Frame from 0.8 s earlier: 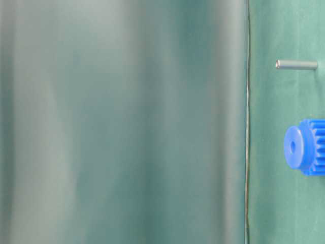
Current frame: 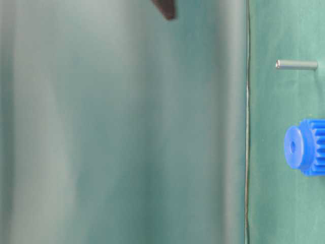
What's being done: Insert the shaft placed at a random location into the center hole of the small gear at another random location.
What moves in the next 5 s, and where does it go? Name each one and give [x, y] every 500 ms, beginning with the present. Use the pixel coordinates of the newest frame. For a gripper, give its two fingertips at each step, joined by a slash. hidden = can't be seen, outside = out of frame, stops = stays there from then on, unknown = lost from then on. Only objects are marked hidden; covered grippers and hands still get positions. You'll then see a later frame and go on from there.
silver metal shaft: [297, 65] [297, 65] [297, 65] [296, 64] [295, 64] [258, 63] [254, 70] [260, 121] [259, 146] [274, 144] [275, 145]
black robot gripper: [171, 18]/[165, 14] [211, 37]/[203, 34] [250, 56]/[241, 54] [279, 73]/[275, 71] [278, 73]/[275, 71] [241, 72]/[238, 71] [236, 78]/[233, 77] [241, 131]/[238, 129] [238, 156]/[236, 155] [254, 155]/[251, 153] [254, 156]/[251, 155]

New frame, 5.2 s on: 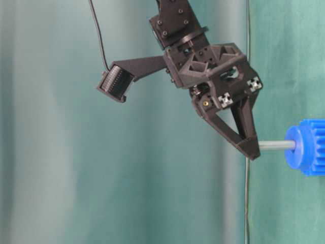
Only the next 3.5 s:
silver metal shaft: [275, 145] [260, 147] [275, 148] [293, 148] [307, 148] stops
black robot gripper: [254, 157]/[251, 156] [240, 158]/[237, 156] [256, 160]/[253, 159] [274, 160]/[271, 158] [290, 159]/[284, 156] [288, 159]/[276, 154] [267, 164]/[249, 154] [245, 153]/[228, 144]

